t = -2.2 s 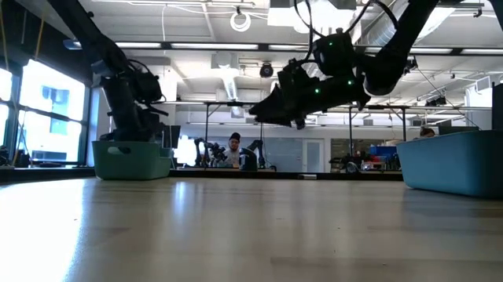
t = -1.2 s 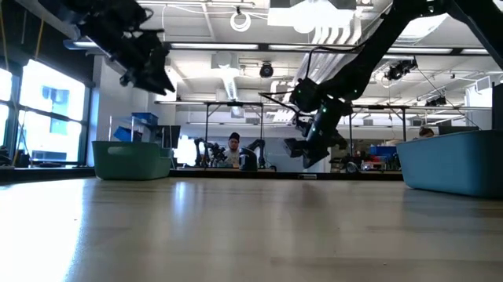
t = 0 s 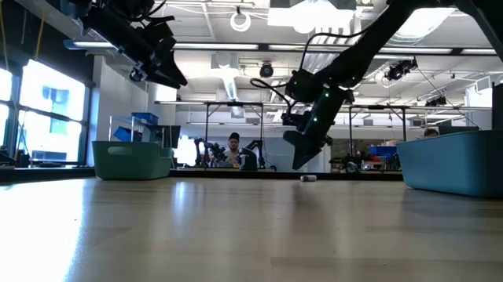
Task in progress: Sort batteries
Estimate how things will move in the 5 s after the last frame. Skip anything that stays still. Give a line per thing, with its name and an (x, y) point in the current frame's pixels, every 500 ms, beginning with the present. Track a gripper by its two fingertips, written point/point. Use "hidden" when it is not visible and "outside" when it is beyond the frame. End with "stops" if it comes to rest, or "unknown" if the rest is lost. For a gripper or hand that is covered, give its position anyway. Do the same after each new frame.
small cylindrical battery: (309, 178) (328, 179) (335, 180) (285, 128) (357, 67) hidden hidden hidden hidden hidden hidden
blue plastic basket: (457, 164) (457, 164) (457, 164) (457, 164) (457, 164) (457, 164) (457, 164) (457, 164) (457, 164) (451, 164) (417, 163)
robot's left gripper: (181, 87)/(187, 85) (182, 87)/(187, 85) (183, 87)/(188, 84) (186, 85)/(190, 82) (190, 80)/(194, 77) (203, 78)/(207, 75) (211, 94)/(215, 92) (207, 94)/(211, 92) (201, 83)/(206, 79) (187, 54)/(191, 49) (184, 57)/(187, 53)
robot's right gripper: (294, 169)/(294, 169) (321, 174)/(313, 169) (336, 184)/(332, 183) (288, 139)/(288, 139) (351, 68)/(351, 68) (473, 152)/(474, 152) (478, 175)/(489, 174) (442, 120)/(448, 123) outside outside (437, 173)/(437, 173)

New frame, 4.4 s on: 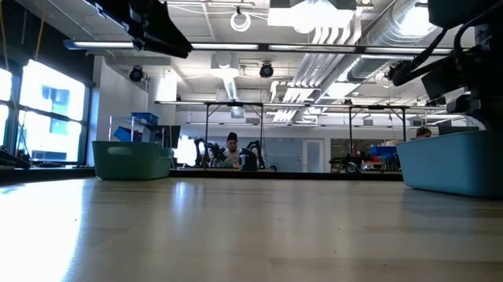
blue plastic basket: (457, 164) (424, 163) (387, 162) (345, 159) (312, 160) (301, 164) stops
green plastic basket: (132, 161) (132, 161) (132, 161) (132, 161) (132, 161) (132, 161) (132, 161) (132, 161) (132, 161) (132, 161) (168, 156)
robot's left gripper: (189, 56)/(193, 51) (184, 57)/(187, 53) (184, 57)/(188, 52) (184, 57)/(188, 52) (184, 57)/(188, 52) (179, 62)/(183, 57) (164, 75)/(167, 72) (140, 105)/(149, 104) (149, 140)/(154, 141) (145, 155)/(147, 156) (180, 144)/(180, 144)
robot's right gripper: outside (455, 173)/(454, 173) (365, 162)/(365, 162) (323, 149)/(323, 149) (297, 164)/(297, 164) (284, 169)/(284, 169) (278, 148)/(279, 147) (279, 87)/(277, 89) (378, 65)/(363, 72) (411, 48)/(397, 52) (406, 45)/(394, 49)

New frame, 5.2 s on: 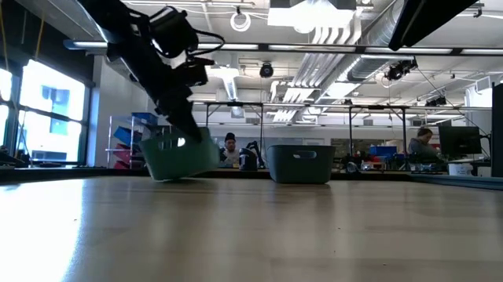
green plastic basket: (180, 154) (203, 158) (227, 161) (237, 163) stops
robot's left gripper: (199, 140)/(199, 140) (243, 155)/(243, 155) (260, 154)/(261, 155) (255, 120)/(260, 121) (199, 74)/(202, 71) (158, 67)/(161, 62) (135, 52)/(134, 43) (135, 62)/(133, 58) (131, 71)/(131, 71) (132, 76)/(131, 76) (122, 61)/(122, 60)
robot's right gripper: (406, 45)/(394, 49) (405, 45)/(393, 49) (401, 40)/(390, 45) (368, 34)/(360, 36) (320, 56)/(314, 64) (372, 22)/(362, 35) (403, 17)/(391, 30) (394, 42)/(393, 43) (391, 87)/(390, 87) (391, 101)/(391, 101) (399, 83)/(399, 84)

